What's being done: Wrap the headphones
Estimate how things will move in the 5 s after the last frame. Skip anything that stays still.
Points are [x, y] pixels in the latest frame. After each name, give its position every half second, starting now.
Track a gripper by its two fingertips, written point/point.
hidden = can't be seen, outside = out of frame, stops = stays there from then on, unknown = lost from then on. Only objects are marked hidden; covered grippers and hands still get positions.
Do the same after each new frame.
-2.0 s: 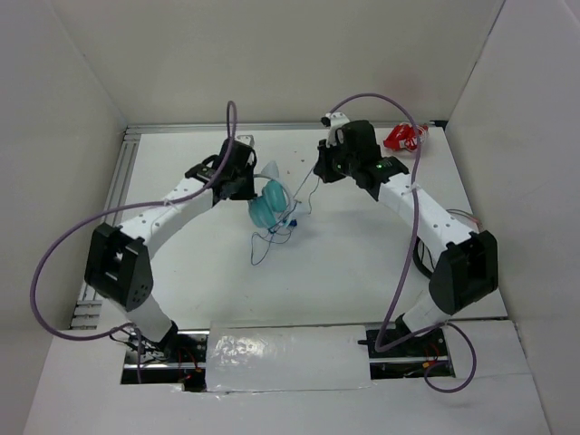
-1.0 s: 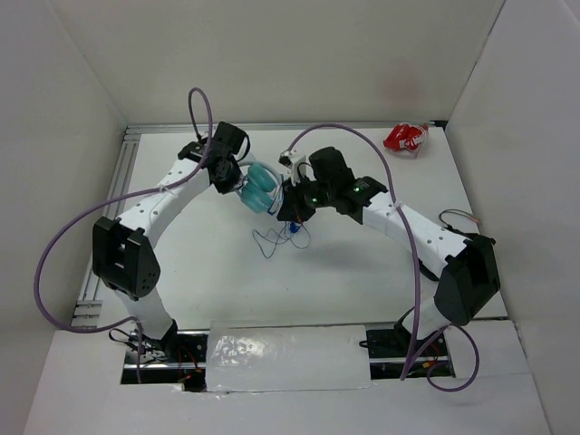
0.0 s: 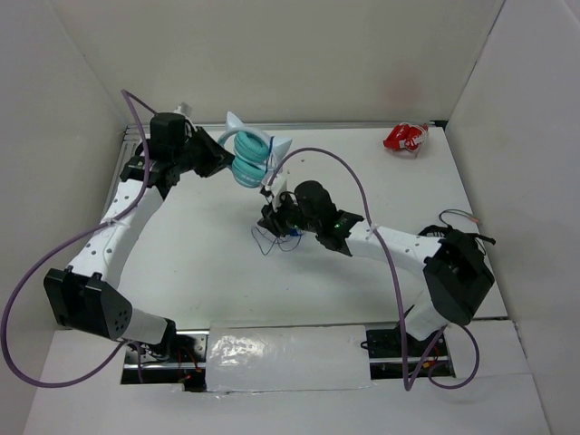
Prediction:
teal cat-ear headphones: [253, 154] [253, 151] [248, 152] [248, 171] [274, 201] [276, 207] [264, 202] [265, 186] [266, 176] [262, 161] [258, 144]
thin blue headphone cable: [275, 219] [273, 216] [268, 211] [276, 221] [286, 222] [291, 226] [278, 231] [273, 232] [284, 222] [283, 217] [281, 205]
robot's left gripper: [235, 160]/[236, 159] [238, 149]/[240, 148] [241, 148]/[242, 147] [242, 160]/[243, 160] [263, 193]/[264, 193] [256, 204]/[258, 204] [244, 200]/[245, 200] [246, 196]/[248, 196] [247, 173]/[249, 172] [244, 162]/[246, 161] [243, 141]/[245, 140]
robot's right gripper: [258, 222]/[263, 215] [256, 214]/[261, 205] [266, 221]/[272, 212] [290, 198]/[290, 198] [303, 172]/[303, 172] [310, 191]/[310, 191] [275, 216]/[275, 216] [256, 238]/[258, 234] [275, 253]/[287, 233] [287, 263]/[298, 230] [283, 238]/[301, 213]

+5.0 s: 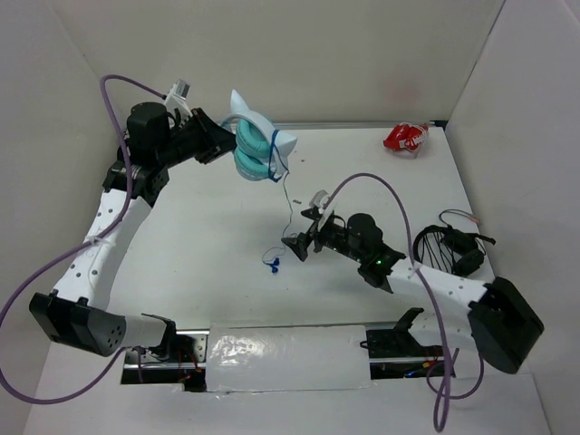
teal cat-ear headphones: [258, 144] [253, 136] [248, 127] [253, 155] [255, 180] [240, 146] [217, 110] [235, 121] [262, 167] [280, 231] [271, 237]
thin blue headphone cable: [281, 205] [286, 211] [276, 205] [271, 215] [272, 225] [268, 195] [252, 176] [263, 184] [288, 208] [299, 222] [296, 224]
robot's left gripper: [243, 141]/[244, 140] [235, 135]/[236, 134] [230, 126]/[231, 125] [250, 165]/[251, 165] [253, 183]/[254, 182] [228, 154]/[229, 152] [203, 126]/[204, 123] [236, 131]/[236, 129] [269, 164]/[270, 164] [264, 226]/[265, 226] [250, 231]/[252, 231]
robot's right gripper: [281, 238]/[299, 213] [276, 219]/[276, 219] [260, 253]/[260, 253] [265, 223]/[265, 223] [275, 213]/[275, 213] [258, 254]/[258, 254] [251, 269]/[251, 269] [268, 222]/[268, 222] [300, 187]/[300, 187] [322, 169]/[322, 169] [312, 170]/[312, 170]

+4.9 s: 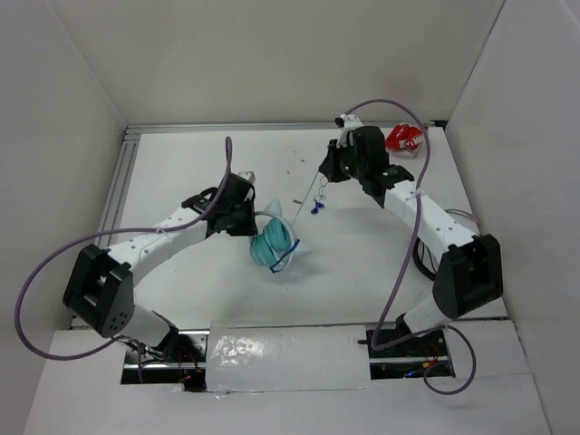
teal cat-ear headphones: [274, 241] [262, 225] [258, 206] [249, 165] [243, 149] [241, 139] [242, 134] [248, 145] [269, 184] [288, 215] [282, 231]
thin blue headphone cable: [298, 223] [290, 226] [282, 238] [272, 216] [267, 203] [270, 198] [269, 189] [273, 186] [293, 199] [310, 211] [302, 226]
robot's left gripper: [254, 231]/[255, 231] [236, 227]/[238, 226] [233, 212]/[235, 211] [230, 172]/[231, 170] [222, 153]/[223, 152] [224, 145]/[225, 143] [224, 132]/[225, 131] [235, 142]/[236, 142] [265, 197]/[266, 197] [268, 210]/[270, 210] [256, 233]/[258, 233]
robot's right gripper: [320, 169]/[320, 169] [297, 193]/[297, 193] [265, 239]/[265, 239] [253, 249]/[254, 248] [254, 247]/[273, 223] [280, 250]/[298, 220] [268, 263]/[279, 240] [283, 219]/[283, 219] [305, 175]/[305, 175] [325, 185]/[325, 185] [313, 189]/[313, 189]

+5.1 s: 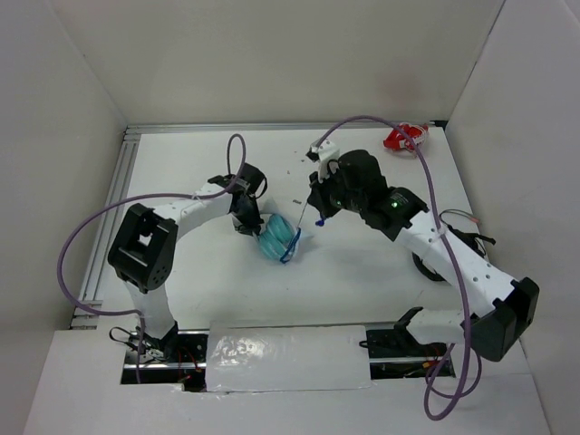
teal cat-ear headphones: [278, 237] [275, 226] [264, 206] [257, 183] [250, 163] [244, 149] [244, 156] [242, 163] [251, 179] [271, 193] [280, 203]
thin blue headphone cable: [298, 230] [291, 239] [279, 220] [269, 198] [261, 184] [254, 188] [256, 188] [251, 196] [265, 199] [286, 204] [295, 211]
robot's left gripper: [254, 234]/[256, 233] [252, 229]/[254, 228] [240, 215]/[242, 214] [240, 184]/[241, 182] [237, 165]/[238, 164] [230, 148]/[231, 147] [233, 155]/[234, 154] [232, 157]/[232, 157] [238, 167]/[239, 167] [258, 189]/[259, 189] [261, 206]/[263, 205]
robot's right gripper: [309, 199]/[309, 199] [284, 225]/[284, 225] [260, 262]/[260, 262] [260, 264]/[265, 252] [277, 237]/[300, 212] [269, 260]/[284, 230] [260, 261]/[272, 228] [244, 245]/[247, 239] [281, 207]/[284, 203] [305, 166]/[309, 164] [306, 187]/[310, 184]

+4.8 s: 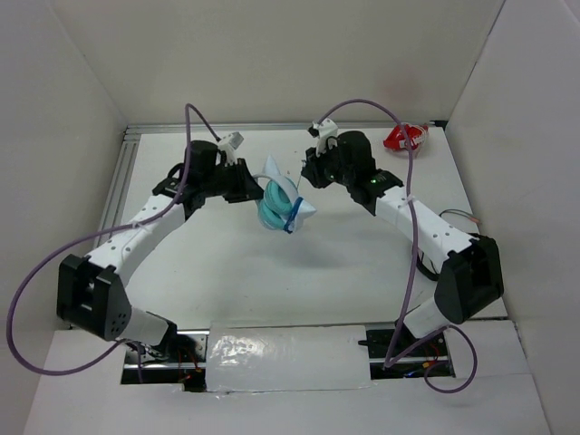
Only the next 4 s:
teal cat-ear headphones: [280, 199] [279, 208] [278, 215] [299, 204] [316, 206] [323, 209] stops
thin blue headphone cable: [295, 207] [294, 217] [292, 226] [312, 216] [331, 214] [339, 217] stops
robot's left gripper: [264, 195]/[265, 195] [259, 209]/[260, 209] [260, 215]/[261, 215] [278, 207]/[279, 206] [301, 209]/[303, 208] [298, 217]/[306, 211] [289, 222]/[308, 210] [286, 226]/[309, 214] [274, 229]/[299, 221]
robot's right gripper: [303, 172]/[307, 170] [301, 195]/[305, 193] [299, 206]/[304, 204] [314, 197]/[318, 196] [338, 193]/[342, 193] [339, 200]/[343, 200] [341, 203]/[348, 203] [328, 181]/[357, 184] [326, 169]/[357, 173]

